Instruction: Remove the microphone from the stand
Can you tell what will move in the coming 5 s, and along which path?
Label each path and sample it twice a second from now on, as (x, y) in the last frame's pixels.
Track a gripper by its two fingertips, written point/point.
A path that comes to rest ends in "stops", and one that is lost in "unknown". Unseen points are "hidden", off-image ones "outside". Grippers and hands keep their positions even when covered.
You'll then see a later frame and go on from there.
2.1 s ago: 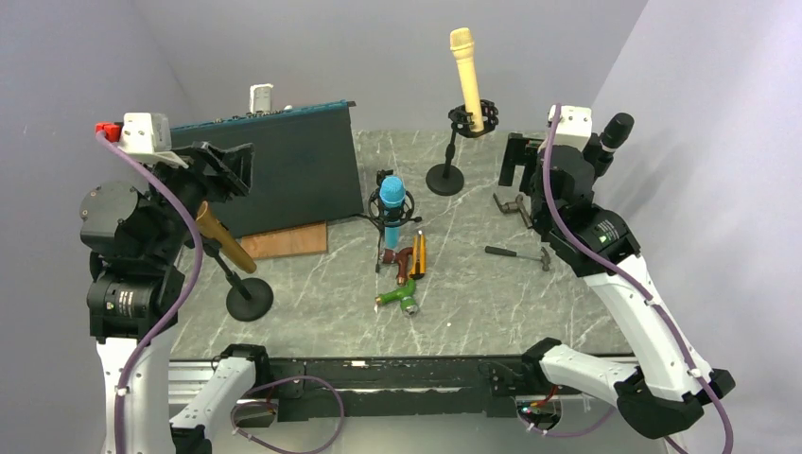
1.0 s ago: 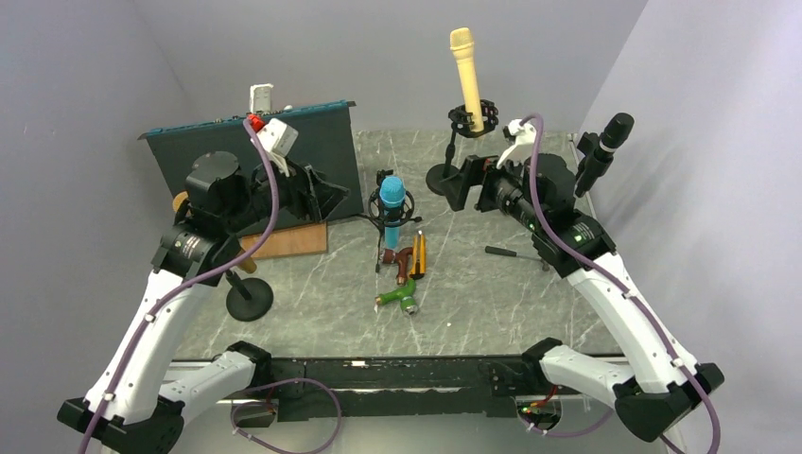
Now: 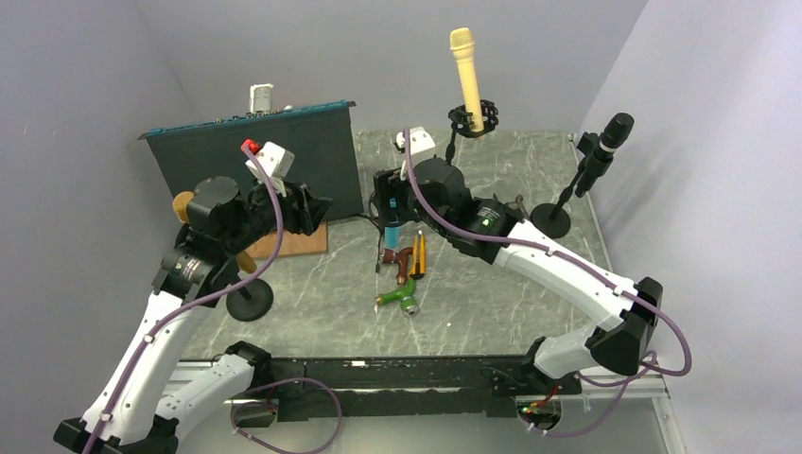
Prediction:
blue microphone: (392, 208) (392, 208) (392, 208) (392, 208) (392, 202) (389, 185) (386, 162) (396, 135) (435, 148) (475, 229) (463, 276)
robot's right gripper: (375, 198)/(406, 186) (376, 200)/(404, 189) (377, 199)/(403, 188) (378, 198)/(398, 190) (376, 193)/(397, 184) (371, 171)/(393, 161) (373, 150)/(396, 140) (381, 117)/(406, 107) (436, 105)/(465, 98) (470, 182)/(492, 176) (449, 246)/(467, 242)

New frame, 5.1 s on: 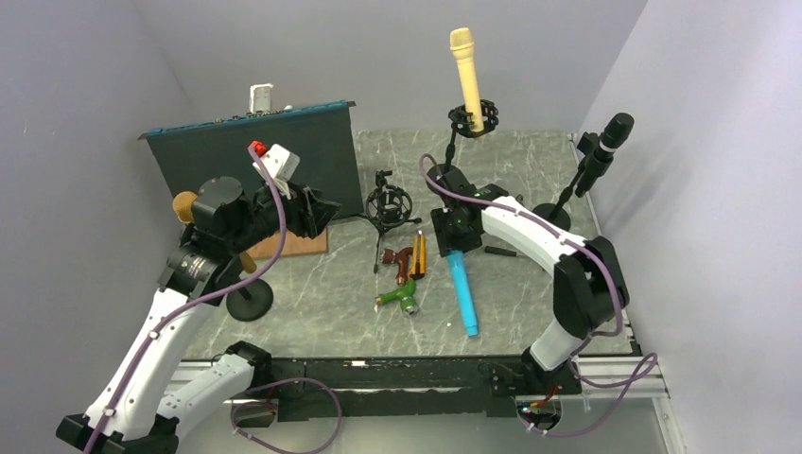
robot's right gripper: (444, 253)/(462, 250) (445, 260)/(463, 257) (438, 248)/(466, 243) (415, 174)/(442, 171) (389, 167)/(405, 164) (378, 173)/(390, 171) (378, 176)/(385, 174) stops

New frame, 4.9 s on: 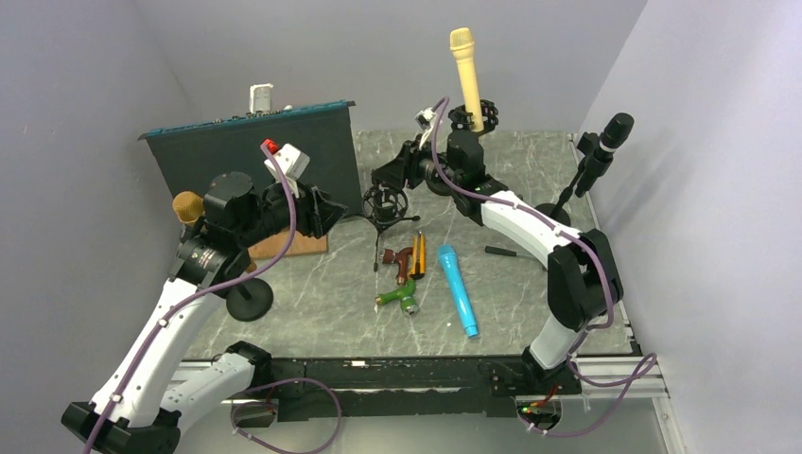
robot's left gripper: (331, 197)/(347, 208) (332, 195)/(347, 206) (337, 198)/(352, 208) (364, 210)/(381, 219) (369, 205)/(383, 210) (363, 204)/(377, 209) (363, 216)/(371, 218) (339, 213)/(350, 214) (335, 205)/(357, 210) (346, 200)/(365, 207) (345, 203)/(364, 211)
robot's right gripper: (375, 182)/(383, 179) (379, 179)/(388, 176) (380, 180)/(389, 177) (379, 176)/(402, 171) (402, 192)/(422, 191) (404, 207)/(414, 207) (401, 210)/(404, 210) (374, 223)/(378, 223) (380, 245)/(398, 238) (407, 216)/(422, 215) (403, 233)/(416, 222)

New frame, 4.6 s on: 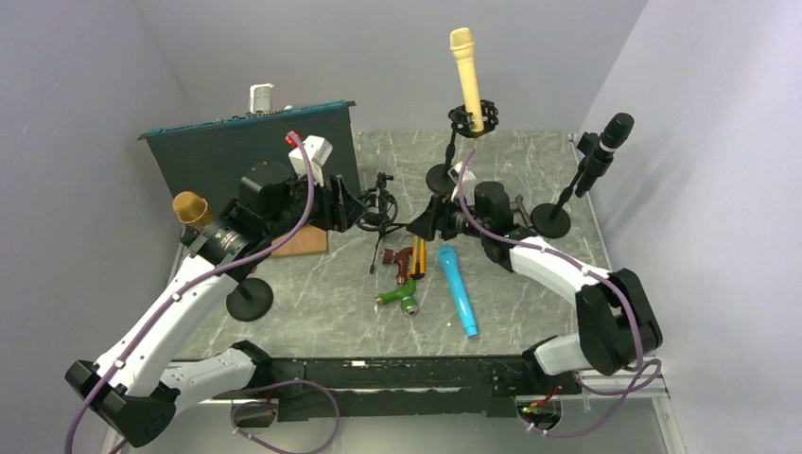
black tripod stand with shock mount: (378, 214) (378, 214) (376, 214) (374, 213) (377, 207) (376, 200) stops
orange utility knife: (419, 255) (419, 255) (419, 255) (420, 259) (424, 267) (423, 277) (421, 283) stops
robot's left gripper: (347, 201)/(366, 207) (342, 202)/(361, 211) (338, 203)/(356, 213) (329, 204)/(346, 212) (326, 206)/(343, 215) (323, 205)/(341, 213) (323, 206)/(341, 213) (333, 200)/(350, 207) (334, 181)/(352, 188) (330, 192)/(348, 199) (330, 193)/(348, 200)
robot's right gripper: (407, 226)/(424, 222) (400, 229)/(413, 218) (388, 234)/(398, 221) (390, 230)/(398, 223) (402, 228)/(409, 223) (401, 227)/(408, 225) (395, 242)/(416, 237) (405, 213)/(427, 213) (398, 195)/(408, 206) (401, 193)/(406, 201) (397, 193)/(401, 200)

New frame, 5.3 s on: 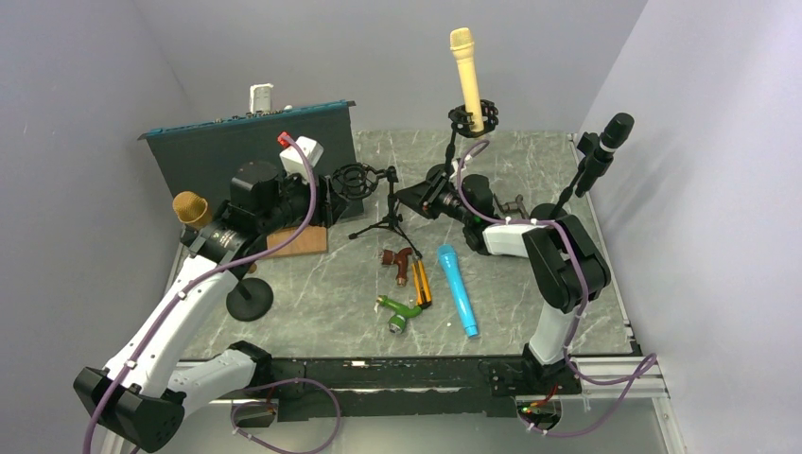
robot's right gripper: (396, 193)/(399, 198) (396, 196)/(398, 199) (395, 198)/(397, 199) (396, 217)/(396, 217) (397, 201)/(405, 203) (398, 192)/(405, 206) (397, 184)/(400, 194) (395, 189)/(396, 196) (394, 193)/(395, 196) (391, 192)/(392, 194) (388, 191)/(389, 191)

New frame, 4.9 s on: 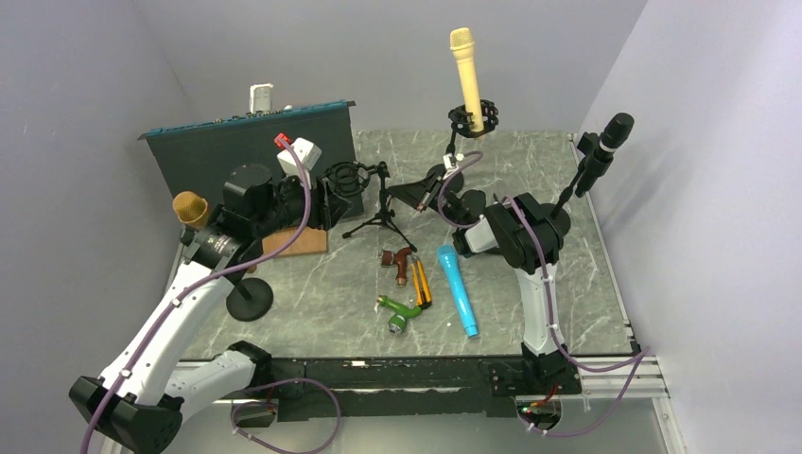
robot's right gripper: (388, 191)/(388, 191) (396, 198)/(398, 198) (396, 192)/(401, 200) (391, 182)/(395, 190) (390, 186)/(392, 190) (391, 189)/(392, 193) (392, 191)/(393, 192) (390, 190)/(391, 189) (402, 199)/(411, 201) (383, 221)/(400, 218) (393, 237)/(405, 230)

